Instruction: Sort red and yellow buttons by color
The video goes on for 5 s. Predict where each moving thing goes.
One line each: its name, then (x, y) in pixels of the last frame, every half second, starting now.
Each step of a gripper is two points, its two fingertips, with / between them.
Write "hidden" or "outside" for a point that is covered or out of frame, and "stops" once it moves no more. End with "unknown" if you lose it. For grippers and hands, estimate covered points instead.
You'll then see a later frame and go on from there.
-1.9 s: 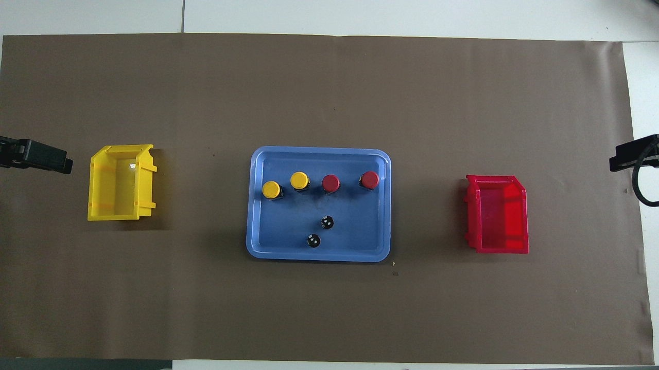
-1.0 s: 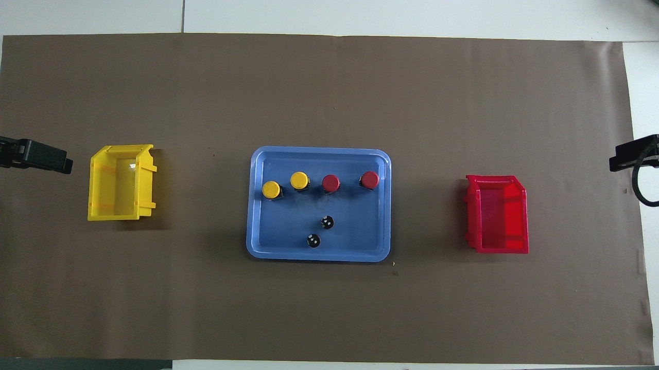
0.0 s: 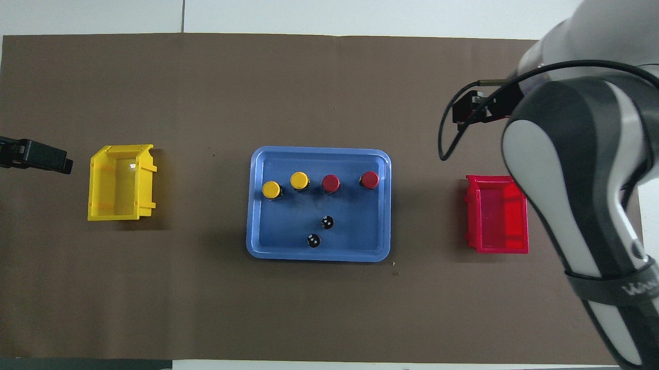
red button: (369, 180) hidden (369, 180) (369, 180) (369, 180) (369, 180) (380, 176) (433, 168) hidden hidden (501, 224)
robot's left gripper: (64, 166)/(7, 161) (64, 166)/(7, 161) (64, 166)/(7, 161) (64, 165)/(7, 161) (64, 165)/(7, 161) (64, 165)/(7, 161) (70, 153)/(15, 155) (205, 157)/(166, 161) (281, 174)/(247, 177) (285, 183)/(253, 186) (283, 185)/(253, 189)
robot's right gripper: (509, 124)/(459, 123) (406, 132)/(364, 128) (397, 159)/(360, 156) (389, 172)/(357, 171) (387, 174)/(359, 173) (382, 174)/(364, 174) (382, 169)/(365, 169) (483, 159)/(464, 160) (550, 191)/(532, 193) (523, 194)/(505, 196) (513, 214)/(496, 216)

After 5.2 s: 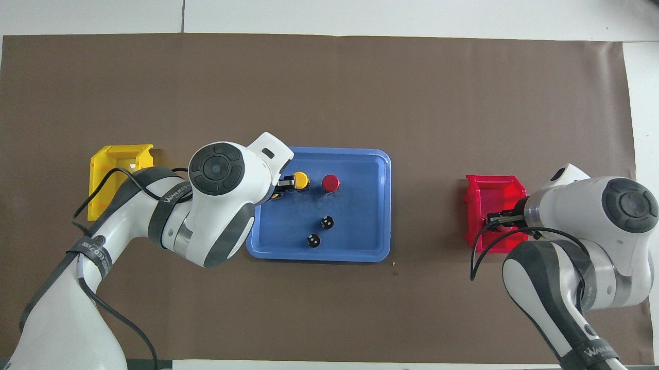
yellow button: (272, 190) (261, 190) (200, 179) (123, 165) (111, 172) (116, 186) (116, 196) stops
robot's left gripper: (281, 186)/(255, 189) (276, 187)/(260, 190) (201, 167)/(182, 169) (114, 157)/(94, 156) (110, 165)/(91, 164) (118, 183)/(100, 183) (122, 193)/(105, 193) (121, 193)/(100, 193) (122, 188)/(95, 188) (114, 166)/(68, 164) (70, 165)/(13, 161)
robot's right gripper: (509, 216)/(493, 218) (508, 219)/(491, 221) (519, 210)/(496, 213) (511, 170)/(483, 174) (421, 148)/(386, 145) (350, 153)/(318, 150) (348, 154)/(317, 151) (350, 165)/(321, 163) (350, 171)/(321, 170) (349, 177)/(320, 176) (344, 181)/(322, 180)

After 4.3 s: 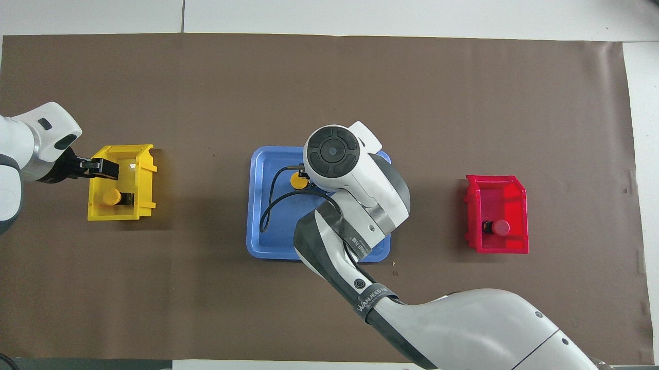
red button: hidden hidden hidden hidden (493, 180) (501, 191) (498, 197) stops
yellow button: (300, 181) (300, 181) (300, 181) (300, 181) (300, 181) (300, 181) hidden hidden hidden hidden (166, 143)
robot's left gripper: (112, 175)/(77, 174) (84, 163)/(30, 159) (71, 165)/(14, 160) (71, 165)/(14, 161) (188, 158)/(139, 160) (276, 156)/(235, 164) (313, 167)/(275, 176) (316, 174)/(281, 182) (311, 175)/(288, 182) (303, 174)/(288, 179) (175, 138)/(156, 139)
robot's right gripper: (349, 176)/(320, 174) (345, 180)/(319, 180) (342, 177)/(326, 176) (412, 161)/(393, 160) (515, 174)/(495, 175) (518, 184)/(500, 185) (511, 191)/(494, 192) (509, 196)/(489, 197) (537, 183)/(501, 185) (601, 173)/(546, 175) outside/(626, 176)

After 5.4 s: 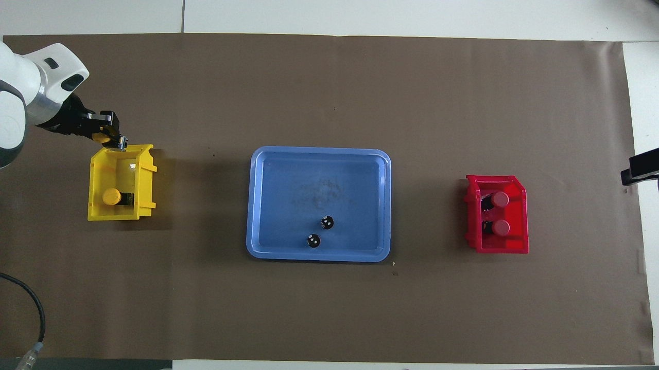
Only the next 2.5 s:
yellow button: (108, 139) (112, 155) (116, 163) stops
robot's left gripper: (113, 134)/(94, 134) (115, 151)/(98, 151) (122, 159)/(105, 159) (125, 162)/(109, 163) (126, 162)/(106, 163) (119, 157)/(94, 157)
robot's right gripper: outside/(628, 177) outside/(625, 175) outside/(622, 162) outside/(619, 170) outside/(608, 172) outside/(606, 173)

